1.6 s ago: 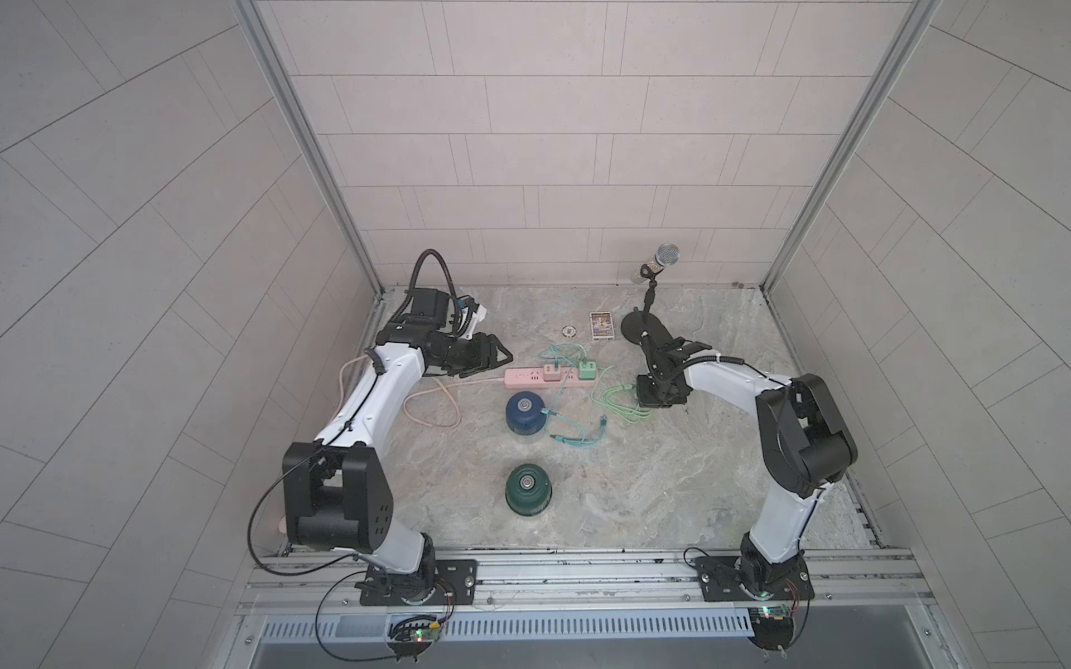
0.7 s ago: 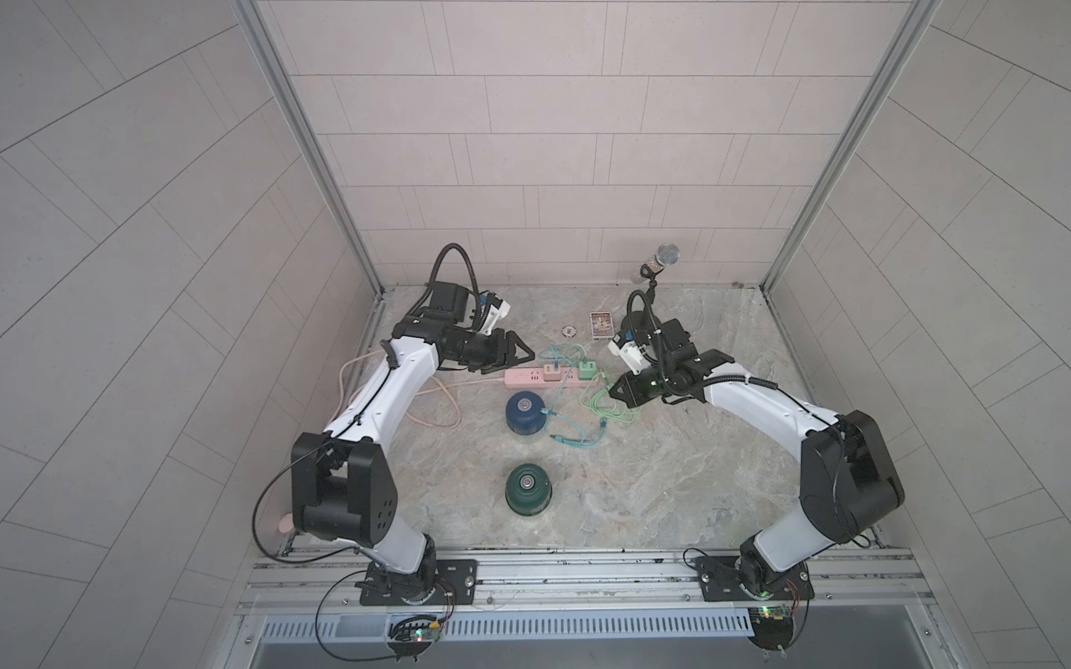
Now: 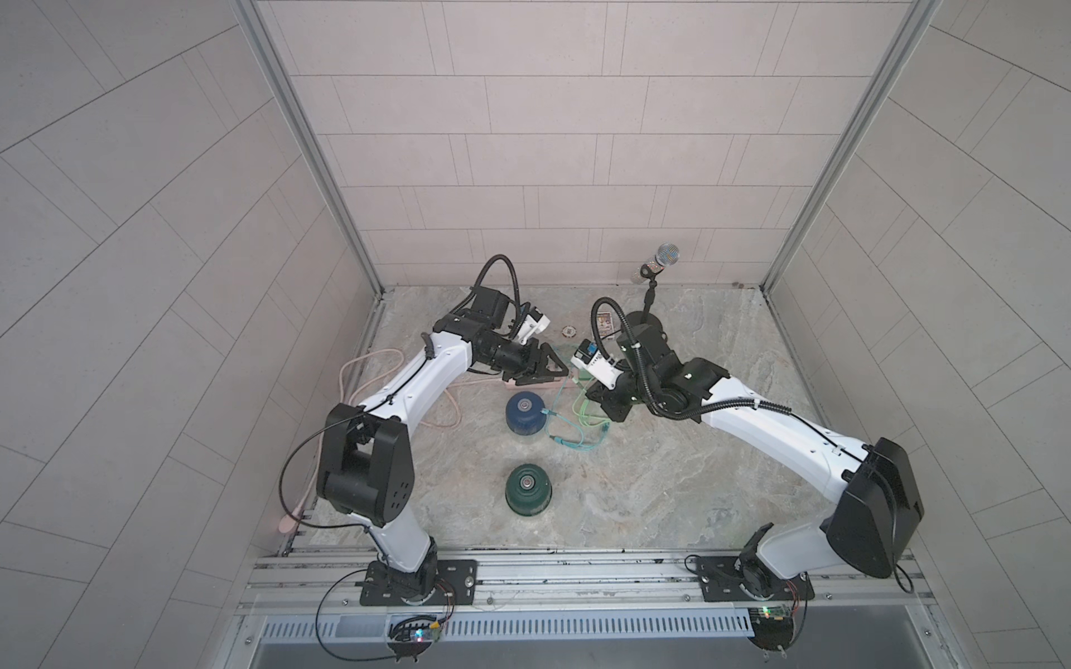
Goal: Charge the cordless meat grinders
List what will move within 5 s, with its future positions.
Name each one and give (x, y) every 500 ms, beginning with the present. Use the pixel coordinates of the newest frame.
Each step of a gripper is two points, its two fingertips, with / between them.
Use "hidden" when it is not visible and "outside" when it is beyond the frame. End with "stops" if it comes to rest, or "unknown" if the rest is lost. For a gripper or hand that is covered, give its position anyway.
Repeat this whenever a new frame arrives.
left gripper: (567, 376)/(567, 368) (568, 379)/(568, 373) (569, 381)/(569, 377) (569, 381)/(569, 378) (569, 381)/(569, 378) (569, 383)/(569, 378) (556, 386)/(557, 380) (539, 390)/(542, 383) (517, 438)/(525, 430) (504, 478)/(517, 465) (506, 491)/(517, 476)
right gripper: (587, 393)/(587, 390) (582, 392)/(582, 389) (577, 392)/(577, 389) (573, 394)/(573, 391) (568, 389)/(568, 386) (569, 389)/(569, 386) (576, 395)/(577, 392) (586, 401)/(587, 398) (579, 459)/(580, 455) (569, 485)/(571, 481) (564, 486)/(566, 483)

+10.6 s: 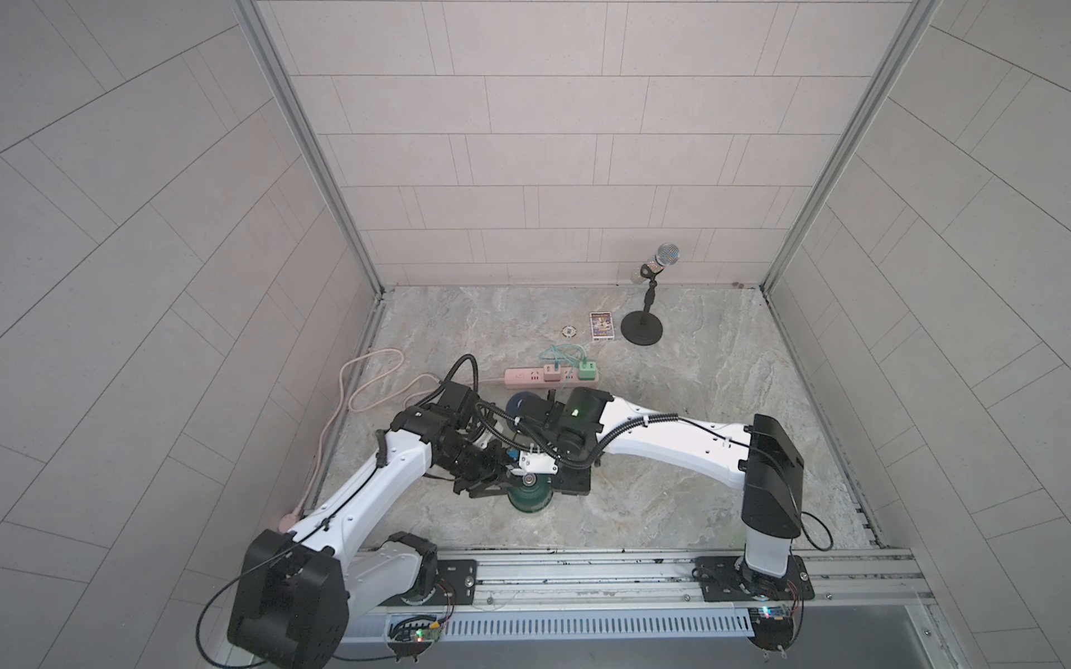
left gripper: (519, 488)/(524, 478) (519, 488)/(524, 478) (519, 488)/(524, 478) (519, 488)/(524, 478) (519, 488)/(524, 478) (519, 488)/(524, 478) (519, 488)/(524, 478) (519, 488)/(524, 478) (519, 488)/(524, 478) (517, 485)/(523, 475) (502, 462)/(512, 450)
right gripper: (554, 480)/(556, 477) (554, 483)/(556, 480) (556, 482)/(557, 478) (556, 480)/(557, 477) (554, 478)/(556, 475) (554, 478)/(556, 475) (554, 478)/(556, 475) (554, 479)/(556, 475) (553, 481)/(555, 478) (551, 485)/(553, 481) (562, 459)/(564, 450)

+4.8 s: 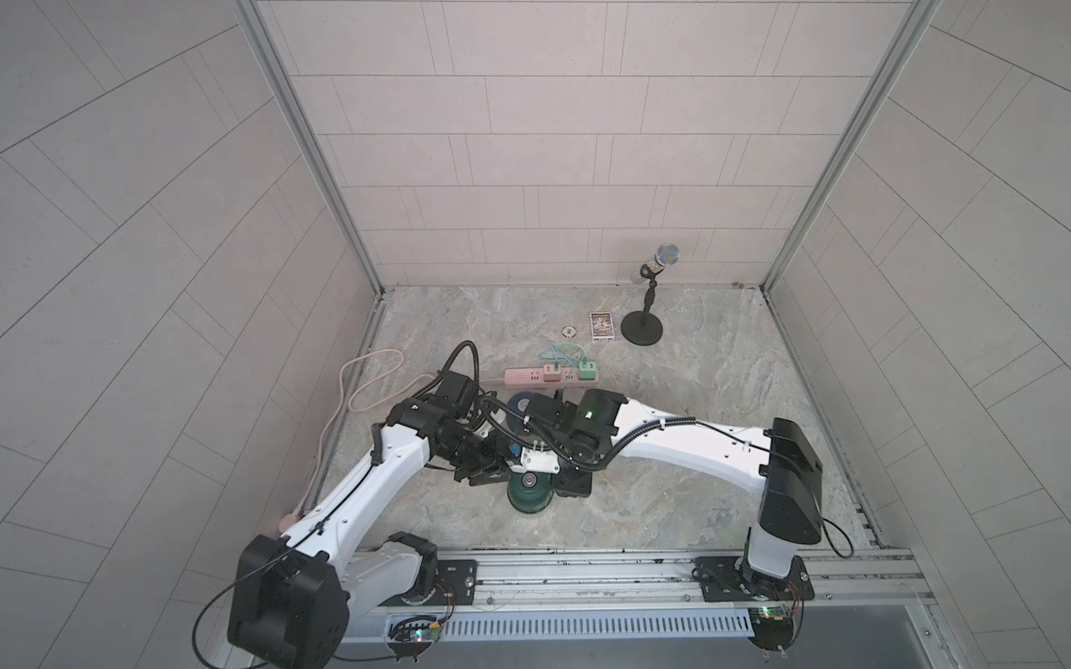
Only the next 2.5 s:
left gripper: (510, 480)/(520, 467) (490, 435)/(500, 425) (468, 425)/(469, 407) (457, 414)/(452, 392) (462, 401)/(456, 382) (467, 388)/(460, 371)
right gripper: (554, 485)/(556, 477) (574, 421)/(577, 411) (657, 412)/(661, 394) (704, 404)/(709, 382) (697, 399)/(703, 378) (691, 393)/(698, 375)

